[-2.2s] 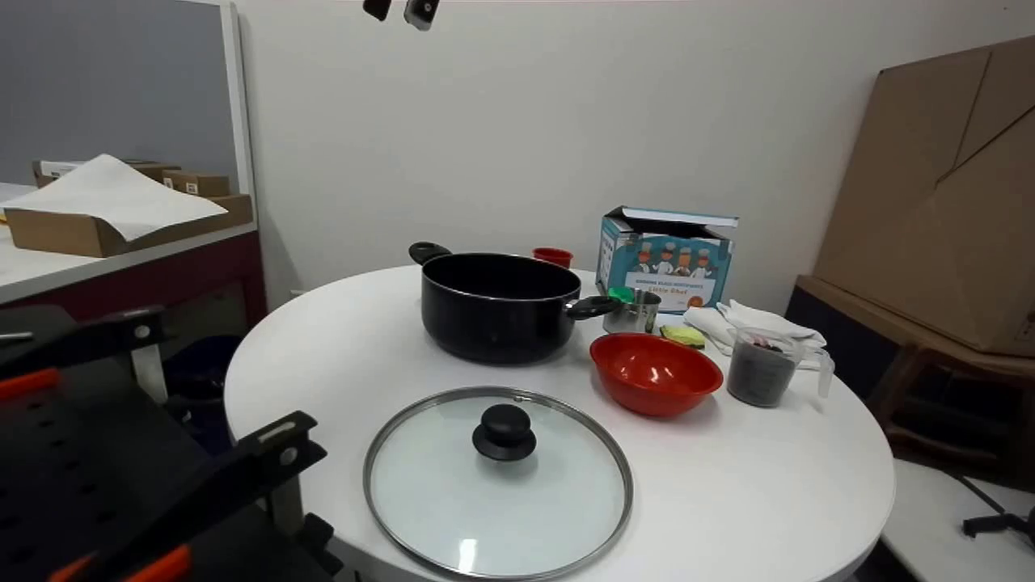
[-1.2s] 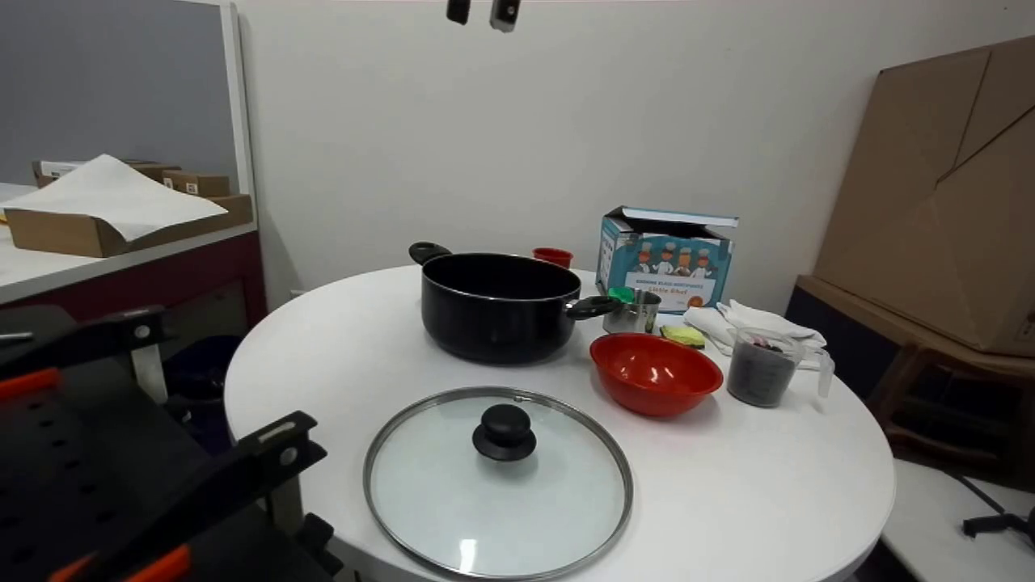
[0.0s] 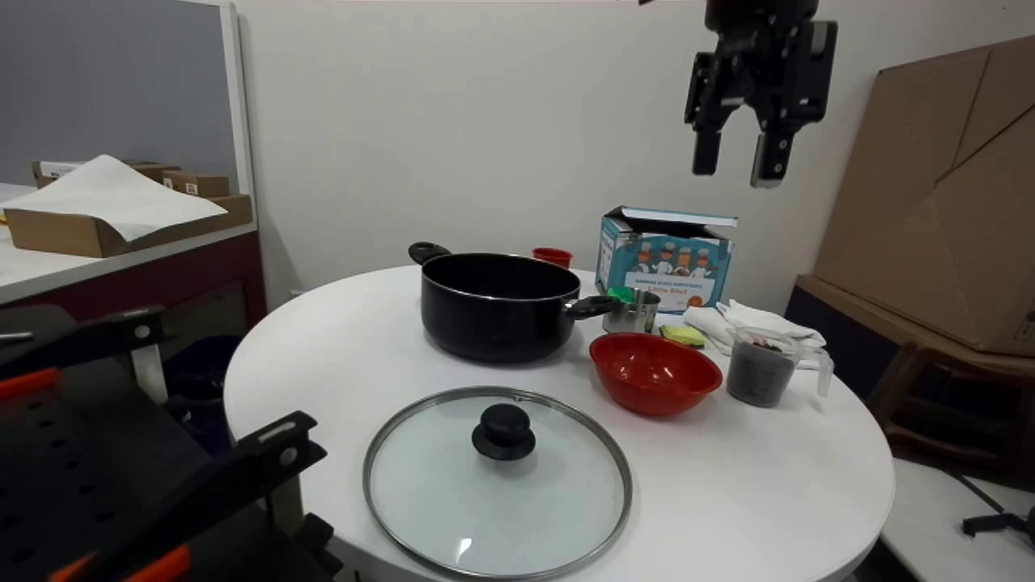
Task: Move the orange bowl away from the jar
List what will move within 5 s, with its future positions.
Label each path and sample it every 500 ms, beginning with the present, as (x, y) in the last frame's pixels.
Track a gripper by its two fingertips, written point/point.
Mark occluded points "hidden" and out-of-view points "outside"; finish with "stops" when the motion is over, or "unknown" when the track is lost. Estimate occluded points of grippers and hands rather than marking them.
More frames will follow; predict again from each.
orange-red bowl: (655, 373) (655, 373) (655, 373) (655, 373) (653, 369) (645, 352) (638, 336) (645, 299) (670, 241) (681, 214) (673, 227)
black cooking pot: (501, 306) (501, 306) (501, 306) (501, 306) (501, 305) (500, 305) (499, 304) (491, 302) (476, 297) (467, 294) (467, 294)
gripper: (766, 190)/(707, 178) (690, 285)/(647, 266) (708, 324)/(665, 302) (707, 372)/(670, 342) (686, 416)/(656, 384) (680, 414)/(667, 401) (668, 372)/(665, 369) (659, 318)/(657, 316) (703, 231)/(700, 229) (713, 217)/(710, 216) (696, 252)/(693, 250)

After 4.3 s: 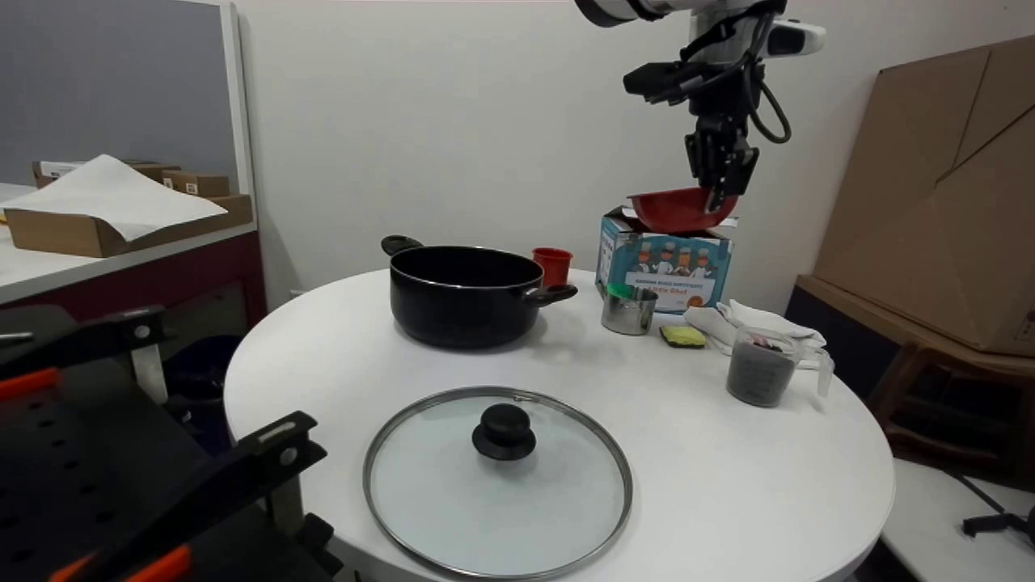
orange-red bowl: (682, 210) (678, 219) (666, 236) (647, 232) (588, 154) (476, 136) (384, 144) (353, 140) (351, 163) (351, 194) (351, 225)
gripper: (713, 218)/(709, 216) (707, 230)/(704, 228) (688, 268)/(686, 266) (675, 250)/(672, 248) (614, 164)/(612, 163) (496, 148)/(494, 146) (406, 165)/(404, 163) (380, 157)/(378, 155) (385, 179)/(383, 177) (374, 218)/(372, 216) (386, 247)/(384, 244)

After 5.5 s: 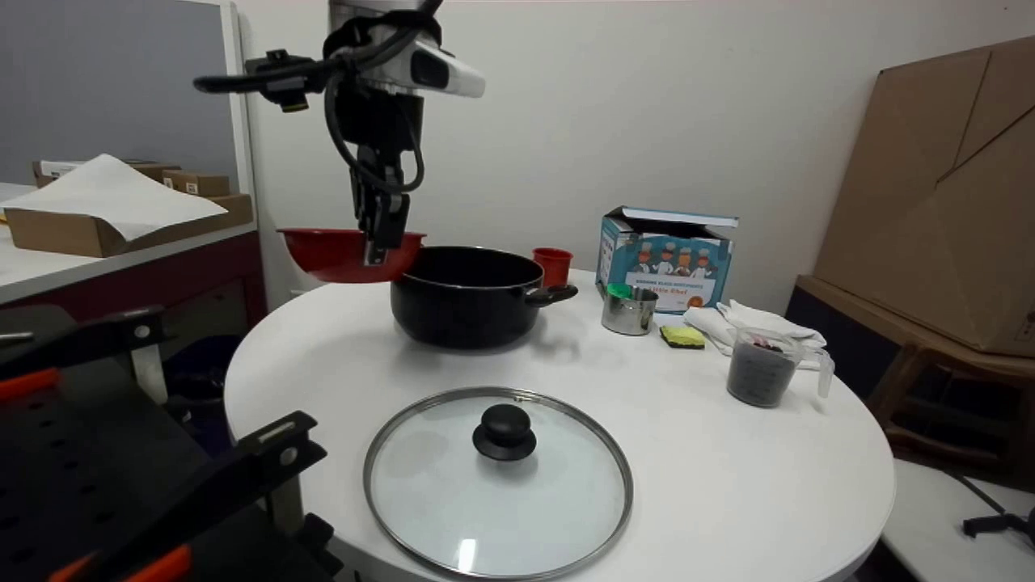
orange-red bowl: (351, 254) (332, 279) (336, 309) (343, 336) (342, 354) (344, 361) stops
gripper: (377, 269)/(375, 266) (351, 298)/(350, 295) (356, 332)/(355, 329) (361, 365)/(360, 360) (359, 388)/(358, 383) (375, 402)/(370, 392) (380, 423)/(361, 384) (399, 399)/(374, 350) (406, 345)/(381, 303) (427, 245)/(403, 215) (515, 131)/(481, 118)

